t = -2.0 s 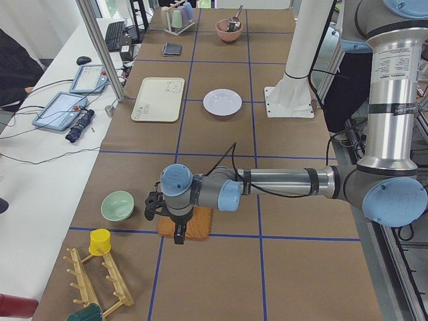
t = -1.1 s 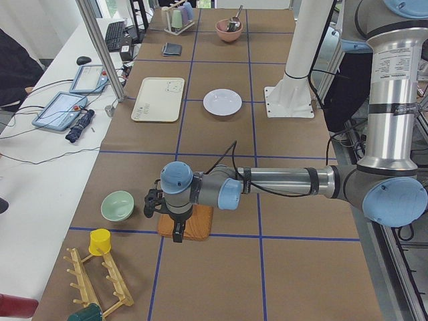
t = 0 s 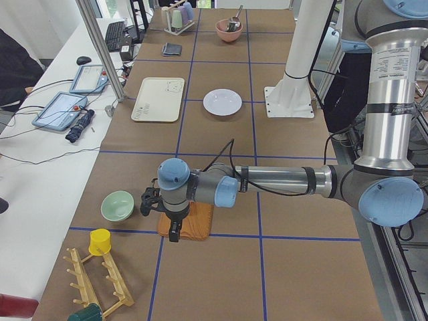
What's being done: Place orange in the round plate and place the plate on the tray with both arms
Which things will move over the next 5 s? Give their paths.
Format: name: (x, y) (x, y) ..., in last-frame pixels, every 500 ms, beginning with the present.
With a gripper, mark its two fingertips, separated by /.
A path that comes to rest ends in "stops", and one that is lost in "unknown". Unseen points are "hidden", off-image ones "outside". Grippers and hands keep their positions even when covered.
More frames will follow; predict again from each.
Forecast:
orange: hidden (183, 199) (183, 199) (183, 199) (183, 199) (182, 188) (180, 164) (181, 141) (198, 122) (214, 104) (220, 99)
left gripper: (174, 241)/(176, 229) (171, 230)/(173, 219) (170, 218)/(172, 207) (178, 208)/(179, 198) (181, 207)/(182, 197) (180, 197)/(181, 187) (179, 172)/(179, 163) (182, 148)/(180, 139) (200, 128)/(196, 121) (218, 108)/(212, 103) (223, 103)/(218, 98)

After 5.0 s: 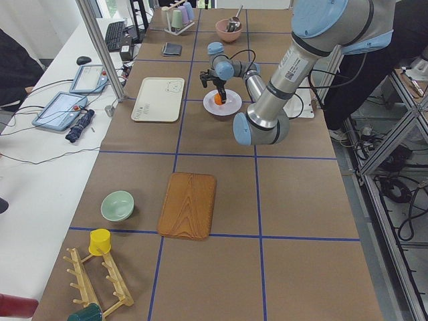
left gripper: (223, 103)/(218, 98) (220, 102)/(216, 97) (217, 101)/(214, 96) (199, 110)/(199, 103) (191, 115)/(191, 108) (188, 118)/(190, 111) (186, 121)/(188, 114) stops
right gripper: outside outside (201, 24)/(203, 21) (203, 48)/(206, 45) (207, 64)/(209, 61) (212, 75)/(214, 72) (217, 85)/(219, 83) (220, 91)/(221, 89) stops

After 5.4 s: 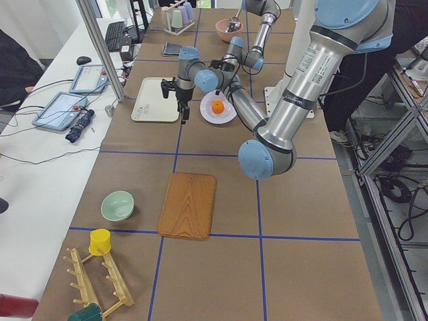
orange: (217, 107) hidden hidden hidden (154, 96) hidden hidden hidden (154, 96) stops
round white plate: (218, 107) (194, 102) (170, 96) (162, 95) stops
left gripper: (183, 124)/(185, 116) (176, 129)/(177, 122) (169, 134)/(170, 127) (166, 136)/(168, 129) (166, 136)/(167, 129) (164, 138)/(166, 131) (160, 150)/(161, 142) (167, 184)/(169, 175) (175, 218)/(177, 208) (180, 233)/(182, 222) (184, 242)/(185, 230)
right gripper: (220, 92)/(221, 90) (198, 88)/(199, 86) (177, 85)/(178, 83) (169, 83)/(170, 81) (170, 79)/(171, 76) (177, 63)/(178, 60) (182, 35)/(183, 32) outside outside outside outside

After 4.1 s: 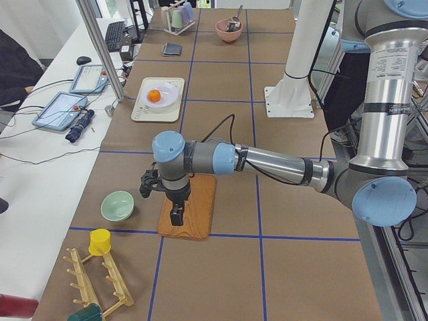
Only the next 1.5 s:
left gripper: (177, 225)/(179, 215) (181, 235)/(182, 223) (185, 244)/(186, 232) (185, 246)/(187, 235)

